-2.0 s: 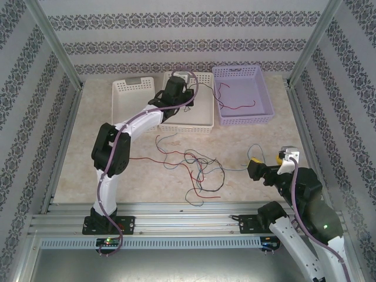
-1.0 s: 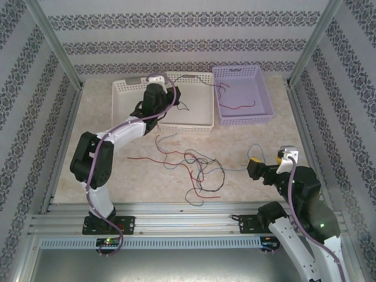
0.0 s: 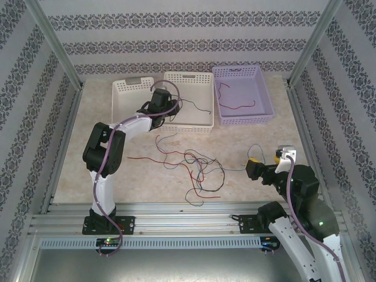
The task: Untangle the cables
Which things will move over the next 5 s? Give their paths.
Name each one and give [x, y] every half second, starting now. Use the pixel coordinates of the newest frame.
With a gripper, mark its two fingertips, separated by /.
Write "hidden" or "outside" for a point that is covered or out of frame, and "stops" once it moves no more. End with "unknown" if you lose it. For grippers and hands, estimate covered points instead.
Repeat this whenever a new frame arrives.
black cable: [186, 107] [184, 110] [182, 112] [180, 115] stops
short blue cable: [173, 154] [173, 154] [173, 154] [173, 154] [171, 154] [170, 153] [164, 153] [164, 153] [164, 154] [166, 155] [170, 155]
red cable: [183, 159] [183, 159] [183, 159] [183, 159] [179, 157] [175, 155] [166, 148] [160, 147] [160, 148] [164, 145] [177, 137]
long blue cable: [226, 166] [226, 166] [226, 166] [226, 166] [223, 166] [219, 167] [206, 166] [198, 167] [196, 168] [196, 166] [199, 162]
black cable: [198, 179] [198, 179] [198, 179] [198, 179] [197, 178] [195, 177] [190, 175] [190, 176] [190, 176] [191, 174] [193, 172]
black cable: [207, 171] [207, 171] [207, 171] [207, 171] [205, 170] [204, 170] [193, 166] [187, 165] [186, 165] [185, 163] [188, 160]
robot's left gripper: [165, 107]/[174, 105] [161, 98]/[180, 94] [148, 100]/[168, 97] [131, 138]/[151, 135] [127, 156]/[147, 152] [131, 163]/[150, 159] [147, 160]/[165, 156] [156, 155]/[169, 152] [164, 152]/[171, 151] [168, 153]/[168, 153] [159, 152]/[160, 152]
robot's right gripper: [250, 158]/[273, 157] [249, 158]/[272, 156] [232, 156]/[253, 152] [198, 167]/[214, 158] [192, 168]/[203, 162] [192, 161]/[193, 161] [180, 147]/[180, 146] [174, 152]/[174, 152] [172, 153]/[172, 153] [173, 151]/[173, 151] [192, 140]/[192, 140]

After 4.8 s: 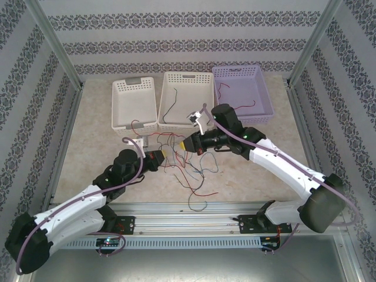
short blue cable: [168, 155] [174, 156] [164, 158] [157, 164] [154, 164] [148, 160] [140, 142] [139, 112] [128, 106] [132, 103] [135, 107]
red cable: [179, 175] [176, 175] [166, 175] [157, 182] [153, 187] [153, 187] [153, 187] [153, 187] [151, 185] [150, 178] [162, 162]
red cable: [167, 140] [193, 131] [199, 146] [205, 154] stops
long blue cable: [196, 163] [203, 161] [202, 166] [200, 169] stops
black cable: [185, 162] [193, 158] [193, 158] [193, 158] [193, 160] stops
robot's left gripper: [164, 152]/[164, 152] [154, 152]/[155, 152] [140, 138]/[140, 138] [145, 129]/[146, 129] [148, 120]/[149, 120] [138, 118]/[139, 118] [131, 95]/[131, 95] [126, 60]/[126, 60] [115, 53]/[115, 53] [130, 70]/[131, 70] [139, 82]/[139, 82]
robot's right gripper: [181, 145]/[181, 145] [206, 143]/[206, 143] [214, 156]/[214, 156] [203, 157]/[213, 153] [181, 185]/[191, 176] [166, 180]/[176, 168] [162, 181]/[171, 170] [163, 177]/[168, 170] [165, 171]/[165, 171] [163, 166]/[163, 166] [169, 154]/[169, 154]

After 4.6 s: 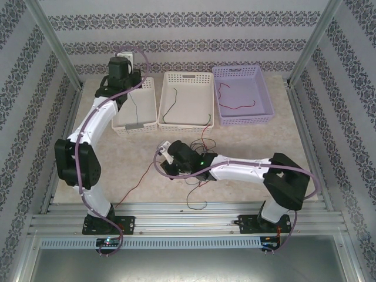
short blue cable: [134, 102] [135, 109] [141, 107] [143, 105] stops
red cable: [150, 177] [165, 159] [181, 144] [215, 114] [232, 102] [244, 94] [244, 95] [241, 99] [238, 102] stops
robot's left gripper: [133, 72]/[133, 72] [140, 85]/[140, 85] [137, 88]/[149, 87] [129, 80]/[149, 77] [131, 109]/[151, 107] [130, 116]/[151, 115] [131, 106]/[152, 101] [133, 103]/[151, 97] [136, 96]/[151, 91] [143, 92]/[153, 89] [143, 96]/[152, 90]
robot's right gripper: [163, 164]/[163, 164] [172, 151]/[172, 151] [191, 133]/[191, 133] [227, 106]/[227, 106] [257, 84]/[257, 84] [257, 77]/[257, 77] [246, 83]/[255, 86] [232, 79]/[248, 83] [231, 117]/[247, 118] [227, 124]/[244, 123] [222, 128]/[239, 126]

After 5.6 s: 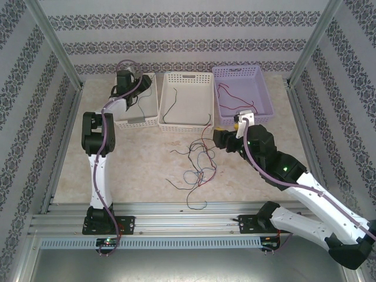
red cable: [237, 103] [237, 103] [237, 103] [237, 103] [237, 103] [237, 103] [237, 103] [237, 104] [237, 101] [236, 98] [238, 94]
robot's left gripper: [140, 84]/[147, 79] [142, 91]/[149, 87] [144, 87]/[148, 85] [145, 93]/[152, 89] [148, 90]/[151, 88] [149, 96]/[149, 96] [145, 102]/[145, 102] [137, 104]/[144, 102] [134, 107]/[143, 104] stops
robot's right gripper: [216, 129]/[233, 126] [215, 128]/[232, 125] [215, 128]/[232, 125] [214, 130]/[231, 127] [213, 129]/[229, 126] [219, 126]/[236, 125] [236, 125]/[252, 131] [237, 125]/[248, 130] [239, 128]/[239, 128] [242, 98]/[242, 98] [240, 92]/[248, 96]

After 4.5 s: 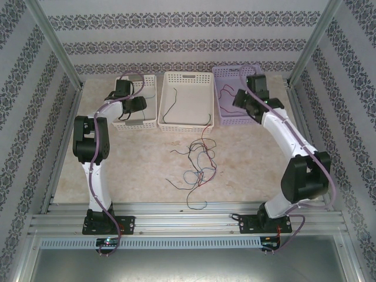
short blue cable: [146, 102] [146, 102] [146, 102] [145, 102] [129, 100] [128, 102] [135, 101] [143, 102] stops
robot's left gripper: [132, 107]/[142, 104] [134, 107]/[143, 105] [140, 109]/[145, 109] [140, 105]/[140, 105] [128, 85]/[128, 85] [122, 87]/[122, 87] [127, 91]/[127, 91] [129, 95]/[132, 95] [119, 95]/[136, 91] [129, 112]/[150, 108] [133, 113]/[154, 112]
robot's right gripper: [242, 99]/[242, 99] [240, 92]/[248, 95] [234, 87]/[245, 91] [229, 83]/[241, 87] [227, 83]/[240, 86] [214, 92]/[227, 93] [206, 102]/[219, 102] [199, 115]/[213, 114] [202, 133]/[217, 130] [207, 163]/[222, 161] [211, 170]/[218, 170]

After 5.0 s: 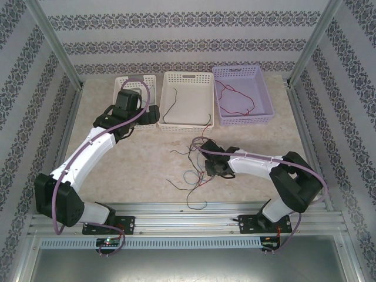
red cable: [207, 156] [201, 135] [203, 119] [201, 117] [202, 118] [203, 119] [207, 124] [206, 139] [206, 154] stops
long blue cable: [199, 169] [193, 155] [198, 140] [196, 140] [198, 143] [199, 145] [196, 136] [179, 120] [163, 103] [129, 79] [135, 72]
black cable: [197, 173] [198, 164] [201, 157] [200, 156] [201, 156] [204, 157] [209, 159] [208, 163] [208, 168] stops
black cable: [192, 165] [192, 152] [200, 140] [198, 138] [199, 139] [202, 141] [206, 144] [204, 149] [201, 155] stops
robot's left gripper: [133, 113]/[154, 111] [144, 115]/[165, 116] [168, 115]/[182, 117] [189, 123]/[197, 127] [193, 129]/[197, 132] [194, 130]/[194, 130] [189, 127]/[189, 127] [183, 121]/[184, 121] [145, 74]/[145, 74] [117, 42]/[117, 42] [115, 39]/[115, 39]
robot's right gripper: [211, 170]/[217, 170] [205, 147]/[205, 147] [206, 133]/[206, 133] [203, 130]/[203, 130] [204, 131]/[204, 131] [205, 134]/[205, 134] [212, 138]/[215, 138] [216, 149]/[223, 149] [216, 160]/[226, 160] stops

